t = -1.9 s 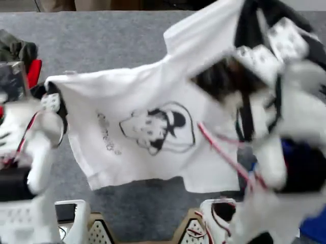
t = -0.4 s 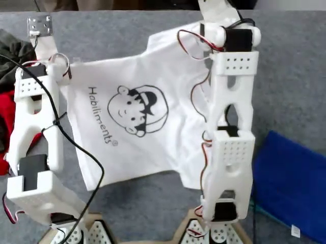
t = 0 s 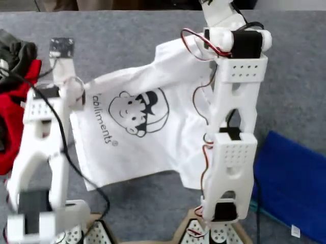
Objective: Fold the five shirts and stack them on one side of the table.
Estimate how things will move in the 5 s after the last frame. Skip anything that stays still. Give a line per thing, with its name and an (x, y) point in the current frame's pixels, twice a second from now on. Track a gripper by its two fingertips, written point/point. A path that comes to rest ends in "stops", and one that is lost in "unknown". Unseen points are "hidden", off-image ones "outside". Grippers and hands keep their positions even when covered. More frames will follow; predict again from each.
white printed T-shirt: (156, 116) (159, 125) (163, 135) (163, 137) (163, 139) (162, 140) stops
left gripper: (83, 98)/(79, 99) (89, 125)/(86, 125) (93, 151)/(90, 151) (94, 159)/(90, 158) (94, 168)/(91, 166) (94, 175)/(91, 173) (95, 178)/(92, 175) (95, 179)/(92, 177) (97, 186)/(86, 176) (91, 156)/(78, 150) (93, 144)/(79, 141)
right gripper: (208, 43)/(212, 42) (216, 55)/(221, 53) (224, 95)/(227, 93) (227, 122)/(230, 120) (229, 144)/(232, 142) (227, 157)/(230, 154) (226, 164)/(228, 162) (231, 168)/(233, 166) (232, 170)/(242, 160) (224, 119)/(236, 112) (214, 98)/(227, 92)

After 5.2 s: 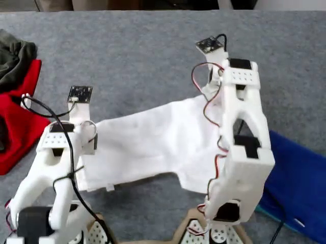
left gripper: (96, 143)/(81, 142) (93, 142)/(80, 141) (86, 124)/(73, 125) (86, 125)/(73, 127) (82, 125)/(76, 127) (72, 123)/(68, 125) (73, 129)/(68, 131) (77, 138)/(72, 139) (82, 143)/(76, 144) (84, 143)/(78, 144) (85, 144)/(79, 145)
right gripper: (210, 97)/(223, 91) (213, 100)/(219, 97) (214, 100)/(219, 98) (214, 101)/(218, 99) (212, 101)/(216, 99) (212, 101)/(216, 99) (214, 111)/(218, 108) (216, 123)/(220, 120) (215, 150)/(217, 146) (207, 172)/(207, 167) (203, 179)/(202, 168)

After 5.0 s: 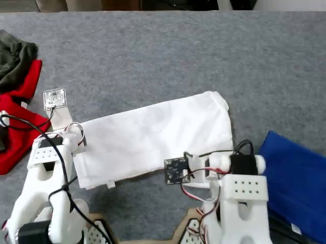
right gripper: (203, 179)/(202, 168) (201, 182)/(200, 167) (202, 182)/(201, 164) (205, 182)/(204, 164) (205, 183)/(205, 166) (205, 183)/(204, 166) (205, 178)/(203, 160) (204, 178)/(203, 160) (200, 184)/(198, 168) (199, 184)/(198, 173) (199, 178)/(199, 174)

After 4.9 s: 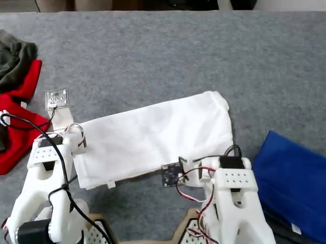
left gripper: (85, 145)/(79, 146) (85, 145)/(79, 146) (85, 145)/(79, 146) (85, 145)/(79, 146) (85, 145)/(79, 146) (87, 145)/(81, 147) (87, 145)/(81, 147) (87, 145)/(81, 147) (87, 145)/(81, 147) (84, 144)/(71, 148) (84, 147)/(64, 153)
right gripper: (199, 180)/(199, 176) (200, 172)/(199, 168) (200, 161)/(200, 156) (197, 133)/(196, 129) (187, 120)/(186, 116) (187, 117)/(185, 107) (183, 120)/(181, 108) (170, 127)/(168, 117) (167, 119)/(167, 109) (193, 114)/(196, 107) (214, 114)/(220, 108)

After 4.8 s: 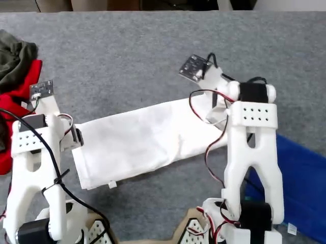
white printed T-shirt: (152, 136) (152, 136) (152, 136) (149, 137) (148, 136) (146, 135) (144, 134) (150, 133) (156, 133) (159, 133) (160, 133)
left gripper: (83, 143)/(64, 149) (85, 152)/(65, 158) (87, 154)/(67, 160) (81, 154)/(73, 157) (94, 144)/(89, 145) (112, 131)/(107, 131) (129, 118)/(125, 117) (164, 116)/(159, 115) (196, 118)/(192, 116) (201, 121)/(197, 119) (205, 124)/(198, 121)
right gripper: (213, 113)/(219, 107) (217, 115)/(222, 109) (218, 115)/(223, 109) (218, 115)/(223, 109) (230, 119)/(236, 115) (246, 124)/(253, 121) (262, 129)/(269, 128) (266, 130)/(273, 130) stops

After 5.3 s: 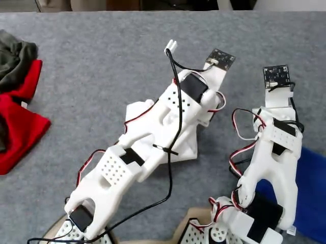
left gripper: (208, 123)/(198, 118) (160, 102)/(146, 99) (112, 81)/(95, 80) (103, 91)/(92, 92) (88, 89)/(80, 90) (69, 78)/(62, 80) (56, 72)/(50, 74) (52, 71)/(46, 74) stops
right gripper: (266, 131)/(274, 130) (240, 127)/(247, 125) (213, 124)/(220, 119) (195, 111)/(201, 107) (182, 108)/(188, 105) (173, 112)/(179, 109) (168, 119)/(173, 115) (168, 130)/(172, 127) (172, 137)/(176, 133) (170, 128)/(175, 125) (170, 129)/(174, 126)

